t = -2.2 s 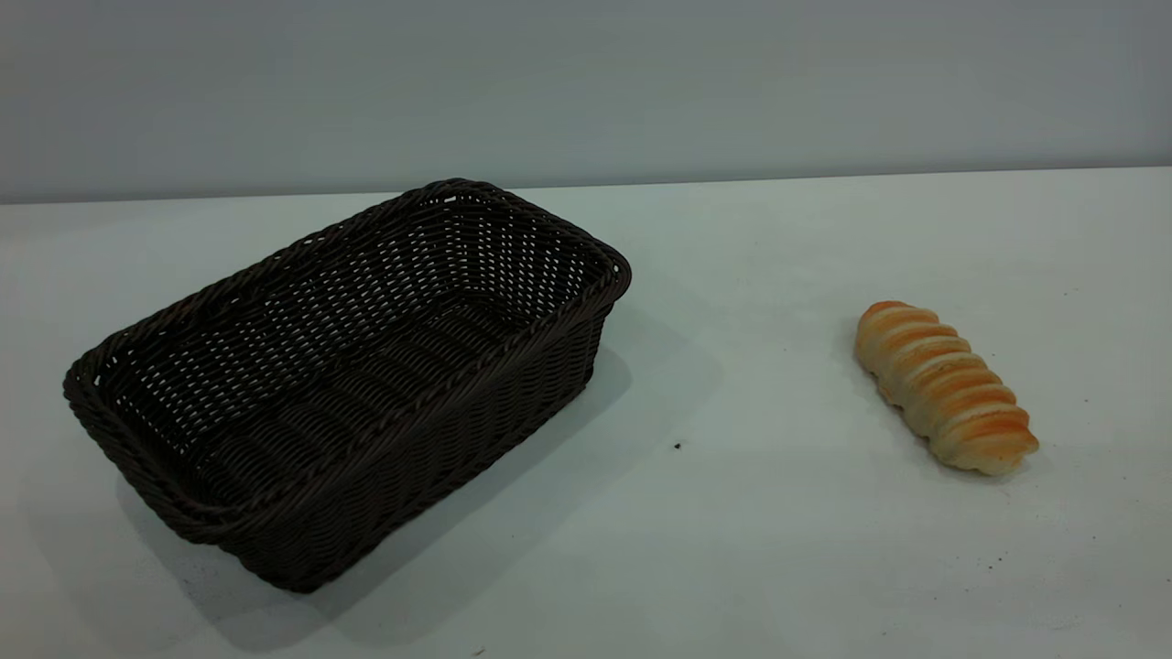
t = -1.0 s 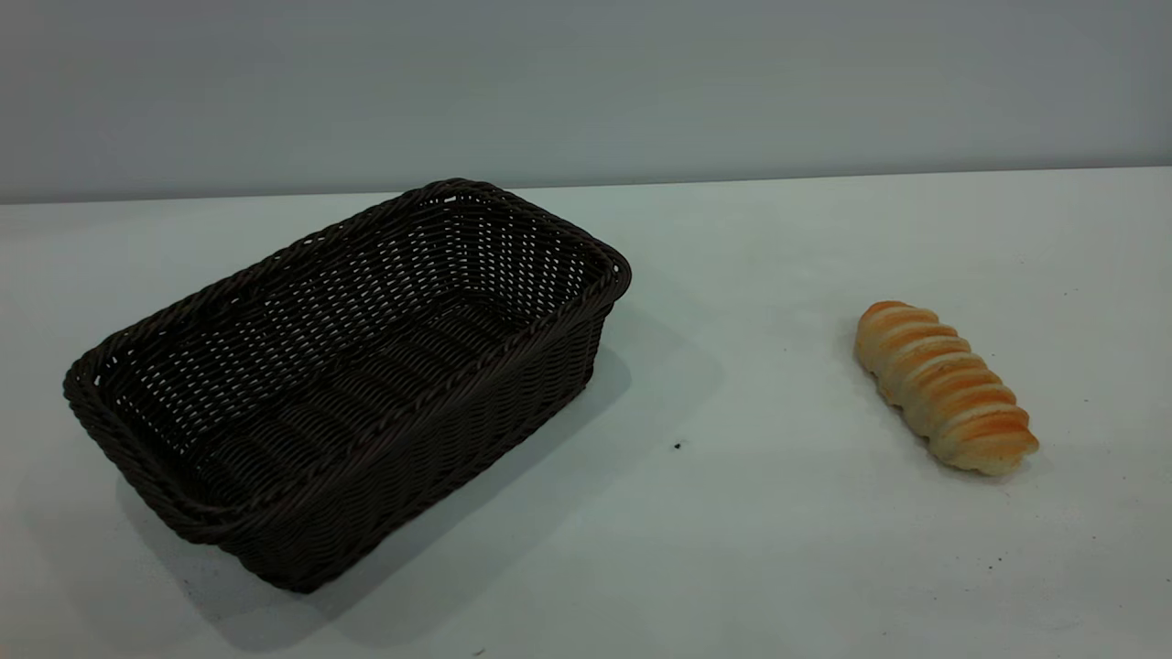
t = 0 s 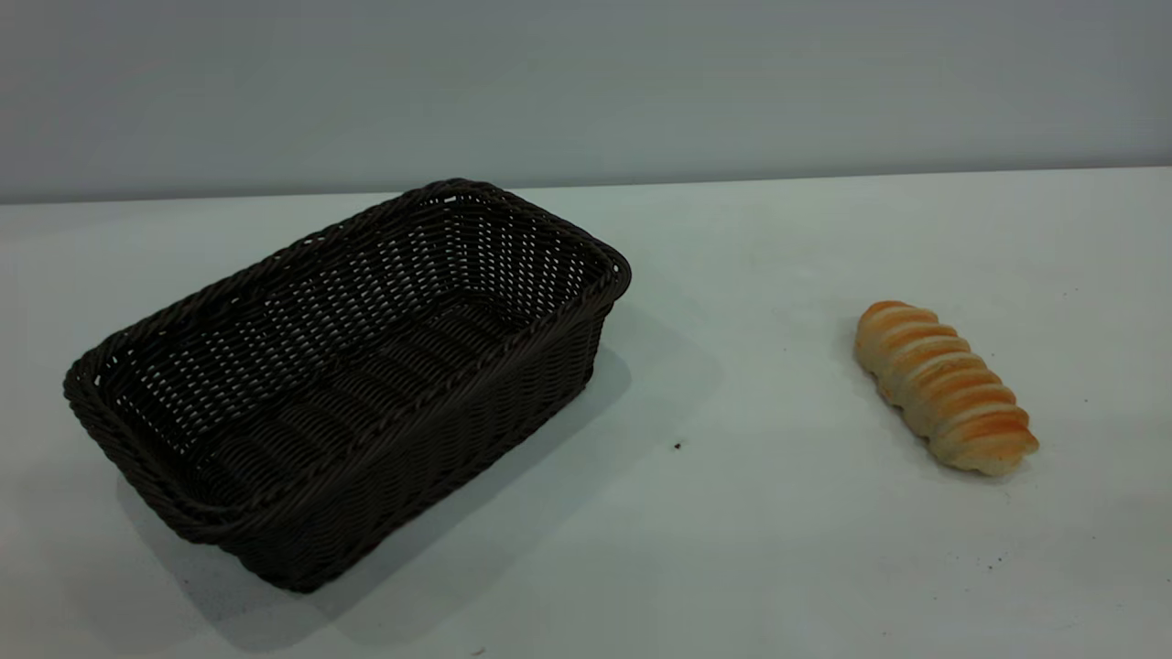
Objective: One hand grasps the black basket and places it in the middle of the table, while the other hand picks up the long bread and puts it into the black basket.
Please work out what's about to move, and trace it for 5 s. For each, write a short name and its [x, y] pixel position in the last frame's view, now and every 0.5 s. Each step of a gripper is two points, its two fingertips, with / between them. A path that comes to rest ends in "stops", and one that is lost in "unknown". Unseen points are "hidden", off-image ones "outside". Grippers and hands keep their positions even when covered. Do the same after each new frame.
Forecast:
black wicker basket: [352, 379] [352, 379] [352, 379] [352, 379] [352, 379] [352, 378] [372, 352] [435, 313] [473, 351] [489, 367] [491, 369]
robot's left gripper: outside outside outside [35, 464]/[118, 410] [78, 483]/[153, 430] [130, 531]/[192, 480] [170, 471]/[189, 455] [233, 320]/[252, 312] [303, 372]/[319, 367] [296, 381]/[331, 371] [215, 241]/[281, 232]

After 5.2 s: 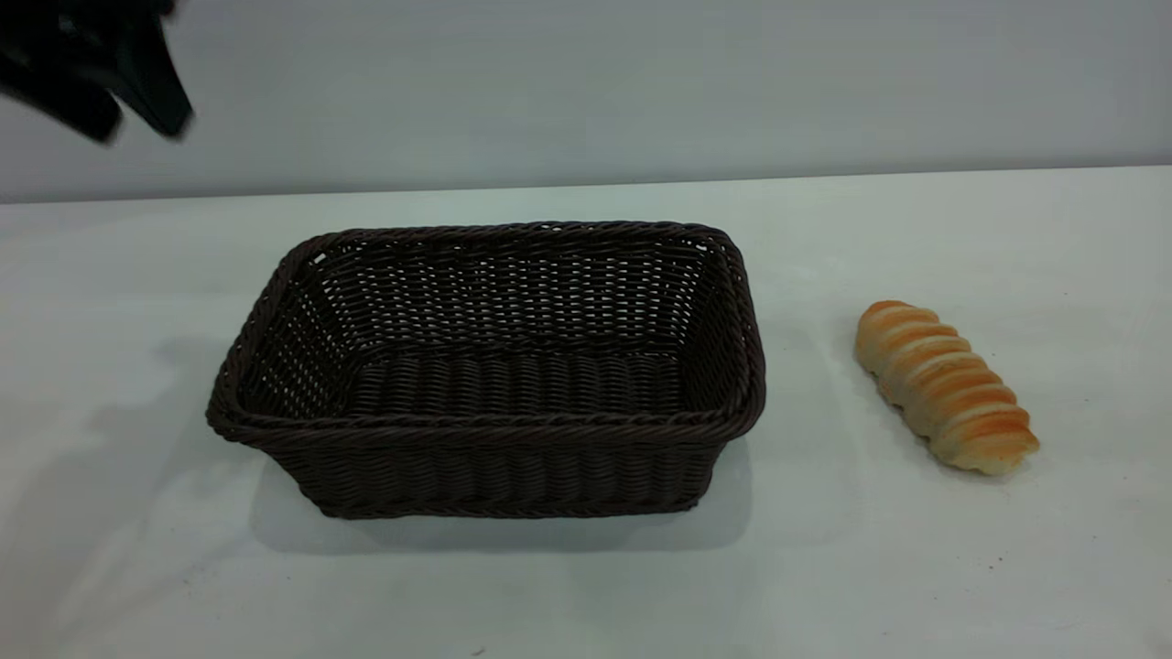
long ridged bread: [943, 388] [943, 388] [943, 388] [944, 389] [974, 286] [882, 177] [696, 117] [645, 230] [583, 358] [555, 414] [555, 414]
robot's left gripper: [112, 123]/[188, 118] outside outside outside outside outside outside outside outside outside outside
robot's right gripper: outside [1094, 118]/[1166, 124] [965, 306]/[1018, 298] [941, 414]/[981, 406] [985, 340]/[990, 340] [939, 163]/[944, 163] [718, 128]/[723, 127] [639, 235]/[647, 234] [620, 232]/[664, 228] [806, 94]/[855, 85] [966, 185]/[1015, 186]

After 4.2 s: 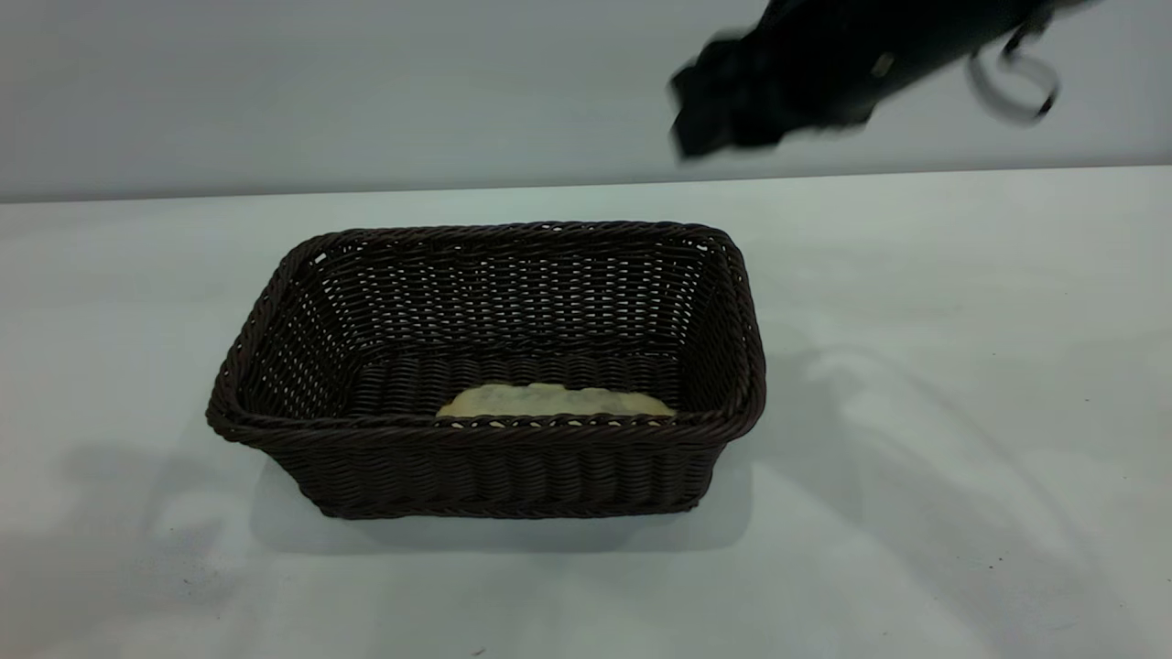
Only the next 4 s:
robot's right gripper: [682, 143]/[730, 133] [865, 145]/[913, 137] [1030, 250]/[1077, 256] outside outside outside outside outside outside

